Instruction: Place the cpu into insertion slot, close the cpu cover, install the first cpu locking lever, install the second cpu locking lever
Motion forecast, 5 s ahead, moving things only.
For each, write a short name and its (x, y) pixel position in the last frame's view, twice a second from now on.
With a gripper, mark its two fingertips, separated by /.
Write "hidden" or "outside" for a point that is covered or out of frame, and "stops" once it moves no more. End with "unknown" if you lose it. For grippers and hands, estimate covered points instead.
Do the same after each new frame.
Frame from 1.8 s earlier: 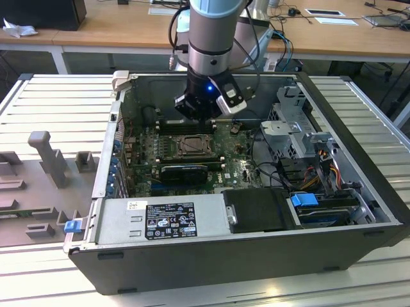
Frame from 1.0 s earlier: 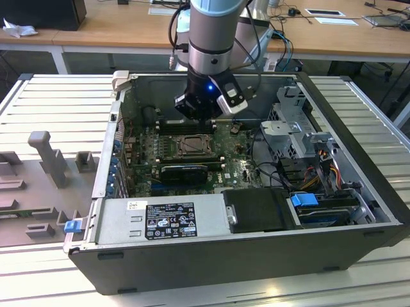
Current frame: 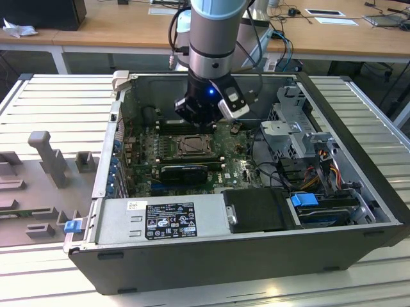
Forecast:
gripper: (202, 133)/(202, 133) (202, 135)/(202, 135) (202, 134)/(202, 134) (202, 135)/(202, 135) (203, 136)/(202, 136) (203, 137)/(202, 137) (203, 139)/(203, 139) (203, 139)/(203, 139) (202, 140)/(202, 140) stops

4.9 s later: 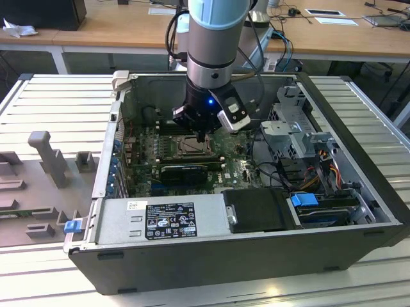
gripper: (201, 141)/(200, 141) (201, 144)/(201, 144) (201, 146)/(201, 146) (199, 147)/(199, 147) (192, 148)/(192, 148) (183, 155)/(182, 155) (182, 156)/(182, 156) (181, 155)/(180, 155) (179, 155)/(178, 155) stops

